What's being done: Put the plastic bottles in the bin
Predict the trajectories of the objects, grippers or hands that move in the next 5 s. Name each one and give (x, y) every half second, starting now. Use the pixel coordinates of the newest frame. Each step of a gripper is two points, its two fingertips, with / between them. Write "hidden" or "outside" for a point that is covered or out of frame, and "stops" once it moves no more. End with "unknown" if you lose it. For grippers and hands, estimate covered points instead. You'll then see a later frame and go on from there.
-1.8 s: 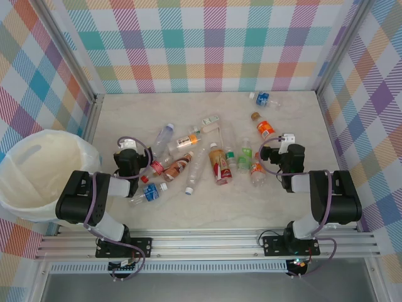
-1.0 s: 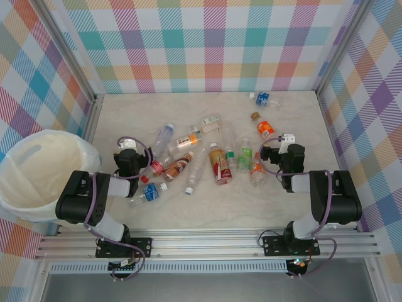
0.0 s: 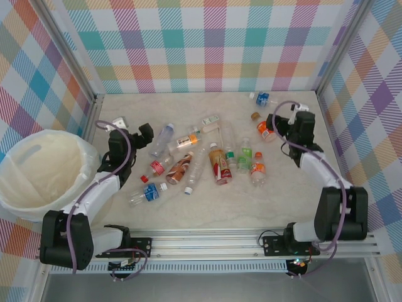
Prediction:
blue-label water bottle: (266, 99) (266, 99) (262, 101) (264, 102) (249, 111) (233, 120) (218, 129) (207, 133) (196, 136) (181, 136) (146, 139)
robot's left gripper: (126, 135)/(146, 126) (142, 146)/(158, 136) (142, 151)/(158, 140) (143, 152)/(159, 141) (157, 152)/(170, 141) (180, 137)/(190, 128) (186, 129)/(196, 119) (190, 123)/(199, 114) (196, 120)/(198, 118) (168, 104)/(173, 102) (42, 107)/(52, 102)
robot's right gripper: (272, 117)/(293, 122) (268, 99)/(287, 98) (262, 105)/(277, 102) (263, 111)/(272, 109) (255, 106)/(266, 103) (220, 143)/(229, 141) (217, 144)/(226, 141) (208, 149)/(214, 145) (200, 152)/(206, 147) (209, 136)/(224, 129) (219, 132)/(238, 130)

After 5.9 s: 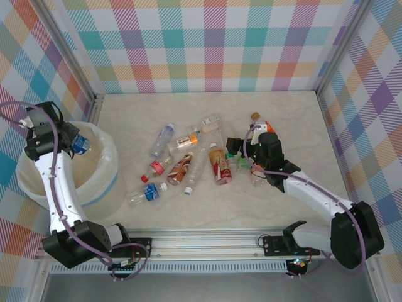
blue-label water bottle: (83, 145) (85, 171) (79, 185) hidden hidden hidden hidden hidden hidden hidden hidden
orange-cap soda bottle: (258, 170) (258, 170) (258, 170) hidden (258, 169) (247, 164) (229, 155) (211, 147) (206, 147) hidden hidden
robot's left gripper: (59, 138)/(64, 131) (54, 135)/(71, 117) (89, 125)/(106, 113) (114, 122)/(127, 116) (142, 123)/(154, 119) (173, 123)/(187, 123) (196, 123)/(210, 123) (201, 123)/(210, 121) (204, 125)/(208, 124) (181, 112)/(187, 112) (74, 97)/(85, 94)
robot's right gripper: (230, 138)/(250, 137) (230, 152)/(249, 151) (246, 166)/(267, 170) (247, 175)/(264, 178) (252, 178)/(265, 180) (249, 169)/(260, 169) (228, 152)/(237, 149) (208, 157)/(215, 152) (205, 158)/(211, 152) (202, 148)/(217, 139) (210, 147)/(228, 144)

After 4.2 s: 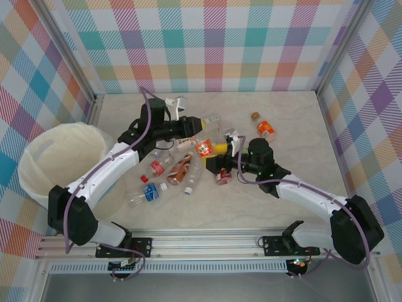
orange-cap soda bottle: (203, 148) hidden hidden hidden hidden (84, 186) hidden hidden hidden hidden hidden
lime-green-label bottle: (245, 156) hidden hidden hidden hidden (245, 156) hidden hidden hidden hidden (211, 134)
robot's left gripper: (200, 125)/(204, 124) (150, 101)/(158, 100) (50, 108)/(61, 104) (34, 148)/(42, 142) (42, 154)/(67, 135) (68, 131)/(93, 116) (119, 112)/(136, 108) (135, 112)/(152, 111) (144, 118)/(161, 116) (153, 124)/(169, 120) (166, 121)/(181, 117)
robot's right gripper: (203, 158)/(212, 149) (207, 145)/(223, 139) (209, 149)/(227, 146) (203, 145)/(221, 142) (205, 144)/(224, 142) (231, 151)/(251, 154) (239, 163)/(256, 166) (240, 167)/(255, 169) (242, 160)/(254, 161) (228, 149)/(238, 147) (210, 150)/(218, 146)

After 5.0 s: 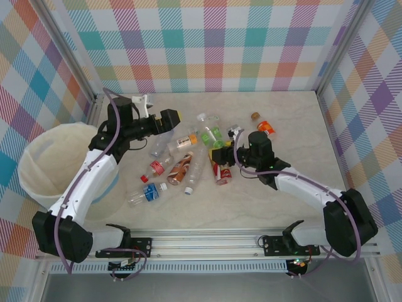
lime-green-label bottle: (211, 134) (194, 136) (188, 137) (178, 135) (139, 124) hidden hidden hidden hidden hidden (85, 189)
robot's left gripper: (166, 121)/(181, 117) (174, 119)/(186, 116) (178, 118)/(185, 117) (170, 115)/(175, 114) (89, 103)/(98, 101) (21, 132)/(31, 126) (21, 160)/(29, 153) (33, 164)/(58, 143) (78, 131)/(100, 116) (148, 136)/(171, 133) (153, 185)/(176, 182)
robot's right gripper: (210, 151)/(218, 146) (195, 152)/(201, 146) (190, 153)/(195, 146) (188, 152)/(196, 142) (207, 132)/(227, 129) (207, 133)/(227, 131) (206, 132)/(227, 130) (210, 134)/(231, 132) (212, 136)/(233, 134) (213, 136)/(234, 136) (215, 136)/(236, 136)

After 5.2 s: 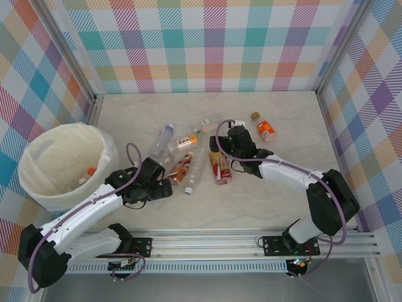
blue-label water bottle: hidden (148, 193) (164, 176) (167, 173) (170, 165) (169, 163) (170, 163) (168, 155) (144, 139) (87, 132) (53, 128)
brown coffee bottle: (180, 169) (180, 169) (187, 160) (188, 157) (188, 157) (189, 157) (191, 154) stops
robot's left gripper: (142, 195)/(166, 190) (127, 203)/(148, 191) (160, 194)/(179, 187) (156, 191)/(178, 190) (154, 183)/(176, 182) (150, 178)/(172, 176) (162, 170)/(178, 170) (162, 161)/(175, 162) (145, 128)/(160, 127) (76, 121)/(94, 114) (53, 157)/(69, 144)
robot's right gripper: (214, 139)/(235, 139) (215, 140)/(236, 140) (216, 138)/(237, 139) (216, 138)/(237, 139) (218, 137)/(239, 138) (219, 137)/(240, 139) (219, 138)/(241, 139) (215, 136)/(235, 137) (208, 130)/(228, 128) (204, 132)/(223, 129) (207, 131)/(226, 127)

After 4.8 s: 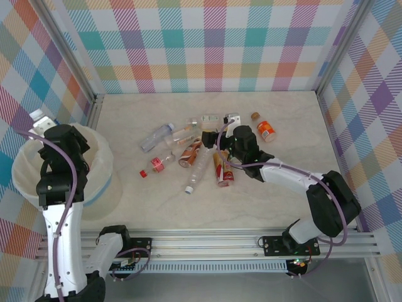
blue-label water bottle: (53, 128) hidden (81, 172) hidden hidden (85, 172) (85, 172) (85, 172) (85, 172) (85, 172) hidden
gold and red tea bottle: (223, 166) (223, 166) (223, 166) (223, 166) (222, 166) (221, 166) (212, 158) (193, 155) (185, 151) (177, 147) (153, 134)
robot's left gripper: (52, 143)/(68, 132) (55, 163)/(76, 144) (71, 151)/(93, 133) (123, 123)/(142, 114) (147, 119)/(165, 113) (153, 127)/(170, 119) (164, 132)/(180, 124) (174, 131)/(186, 124) (177, 131)/(182, 128) (171, 128)/(176, 126) (140, 108)/(147, 107)
robot's right gripper: (205, 131)/(224, 128) (210, 133)/(231, 130) (217, 138)/(238, 135) (224, 154)/(245, 153) (217, 173)/(238, 170) (218, 178)/(233, 176) (211, 172)/(224, 168) (193, 170)/(203, 163) (186, 167)/(195, 159) (179, 162)/(194, 150) (186, 152)/(205, 143)

